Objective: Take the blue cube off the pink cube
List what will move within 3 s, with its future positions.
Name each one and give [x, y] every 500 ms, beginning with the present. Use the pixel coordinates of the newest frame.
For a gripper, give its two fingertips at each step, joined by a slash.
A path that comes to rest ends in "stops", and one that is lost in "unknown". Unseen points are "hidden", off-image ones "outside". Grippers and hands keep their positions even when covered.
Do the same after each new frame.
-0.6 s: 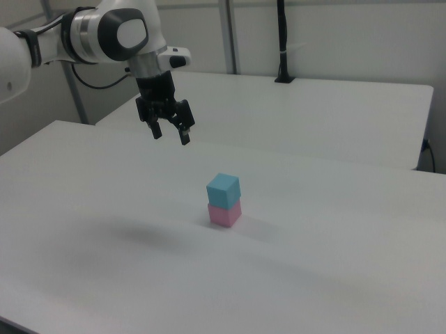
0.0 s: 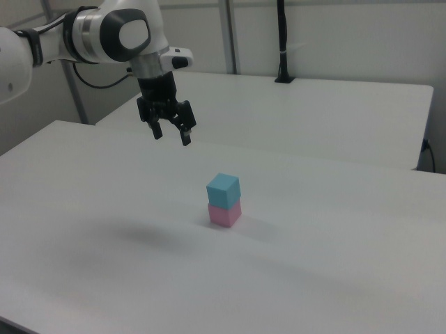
blue cube: [224, 191] [224, 191] [224, 190] [221, 186] [211, 185] [186, 191] [170, 194]
gripper: [187, 144]/[161, 139] [230, 167]/[202, 161] [239, 188]/[212, 182] [231, 195]/[213, 191] [212, 181]/[195, 178] [175, 192]/[159, 189] [170, 165]/[145, 161]

